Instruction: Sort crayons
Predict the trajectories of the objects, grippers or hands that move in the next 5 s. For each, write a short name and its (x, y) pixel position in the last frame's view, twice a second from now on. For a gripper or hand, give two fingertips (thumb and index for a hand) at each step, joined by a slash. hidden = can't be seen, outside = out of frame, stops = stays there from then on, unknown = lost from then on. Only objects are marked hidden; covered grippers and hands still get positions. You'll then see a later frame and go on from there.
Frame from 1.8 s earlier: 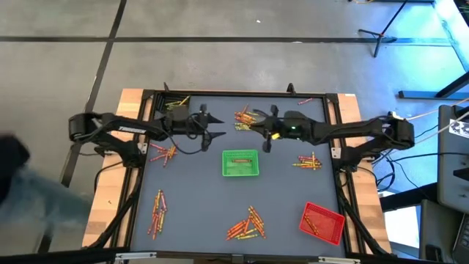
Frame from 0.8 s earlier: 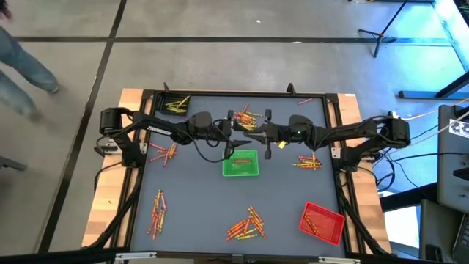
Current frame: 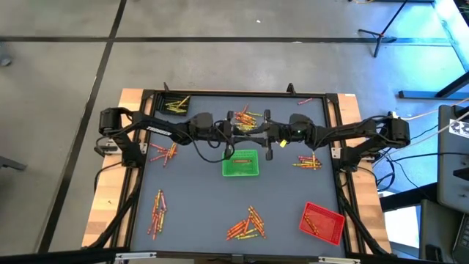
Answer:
yellow crayon: (244, 134) hidden hidden hidden hidden hidden (174, 103) stops
robot's left gripper: (251, 136)/(251, 137) (212, 112)/(212, 112) (179, 100)/(179, 101) (176, 101)/(179, 104) (216, 107)/(219, 112) (235, 115)/(237, 121) stops
robot's right gripper: (245, 139)/(245, 134) (258, 133)/(261, 121) (259, 131)/(263, 119) (259, 131)/(263, 119) (262, 125)/(267, 114) (271, 113)/(277, 103) (288, 101)/(295, 92) (298, 108)/(303, 99) (300, 106)/(302, 100) stops

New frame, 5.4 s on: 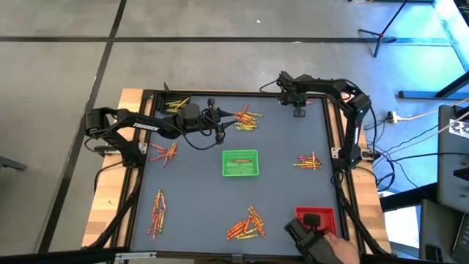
pink crayon: (306, 103) (303, 109) (308, 122) hidden hidden (309, 126) (309, 127) (307, 126) (306, 124) hidden hidden
human hand: (324, 236)/(329, 232) (326, 245)/(331, 242) (331, 261)/(336, 258) outside outside outside outside outside outside outside outside
robot's right gripper: (301, 104)/(301, 103) (296, 101)/(296, 101) (299, 111)/(300, 110) (313, 141)/(315, 131) (307, 136)/(307, 127) (306, 130)/(307, 124) (305, 129)/(305, 127) (305, 124)/(305, 124) (294, 125)/(294, 125) (270, 135)/(270, 135) (250, 157)/(250, 156)

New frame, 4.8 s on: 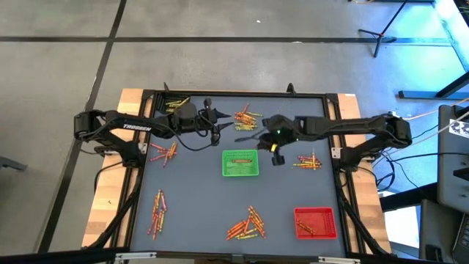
robot's right gripper: (257, 149)/(257, 148) (244, 165)/(244, 165) (244, 166)/(243, 166) (254, 171)/(251, 162) (283, 161)/(283, 153) (304, 153)/(309, 146) (312, 159)/(319, 155) (314, 155)/(320, 152) (312, 152)/(316, 150) (312, 158)/(321, 154) (314, 164)/(320, 161)

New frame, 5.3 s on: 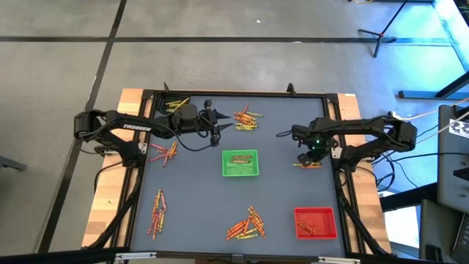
yellow crayon: hidden (317, 158) (318, 156) (317, 155) (316, 154) hidden (252, 124) (245, 130) (241, 132) stops
robot's left gripper: (232, 118)/(233, 123) (232, 118)/(233, 123) (232, 118)/(233, 123) (232, 118)/(233, 123) (232, 119)/(233, 124) (236, 119)/(237, 129) (243, 123)/(244, 132) (245, 127)/(245, 136) (246, 130)/(245, 140) (246, 133)/(246, 133) (232, 122)/(233, 123)
robot's right gripper: (316, 162)/(319, 161) (318, 159)/(318, 158) (314, 153)/(316, 151) (313, 155)/(317, 152) (311, 145)/(312, 144) (278, 123)/(278, 122) (252, 124)/(252, 123) (245, 134)/(245, 133) (242, 133)/(242, 132) (241, 134)/(241, 133) (254, 142)/(254, 130)

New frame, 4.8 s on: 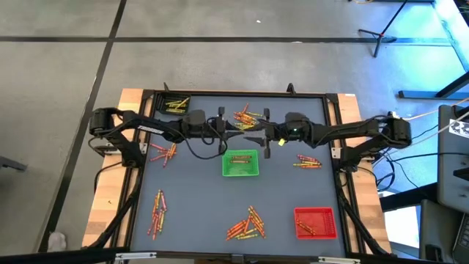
yellow crayon: (241, 131) hidden hidden hidden hidden (175, 100) stops
robot's left gripper: (243, 129)/(243, 129) (201, 103)/(201, 103) (178, 97)/(179, 97) (173, 99)/(175, 102) (201, 103)/(204, 107) (219, 135)/(219, 140) stops
robot's right gripper: (244, 139)/(244, 132) (261, 148)/(261, 137) (260, 148)/(260, 137) (259, 149)/(259, 138) (262, 147)/(263, 136) (290, 150)/(294, 140) (300, 155)/(304, 145) (300, 155)/(303, 149) (299, 156)/(301, 150) (299, 151)/(301, 145) (298, 159)/(299, 153)

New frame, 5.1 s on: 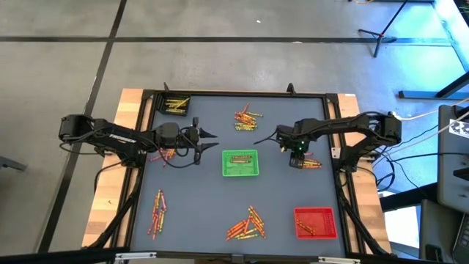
pink crayon: (304, 155) (304, 154) (304, 155) hidden hidden hidden (243, 166) stops
robot's right gripper: (295, 158)/(297, 152) (297, 156)/(298, 152) (296, 147)/(296, 147) (276, 143)/(276, 142) (253, 151)/(252, 150) (240, 160)/(240, 159) (243, 163)/(242, 159) (267, 162)/(266, 155) (290, 158)/(290, 151) (302, 157)/(304, 151) (299, 159)/(301, 153)

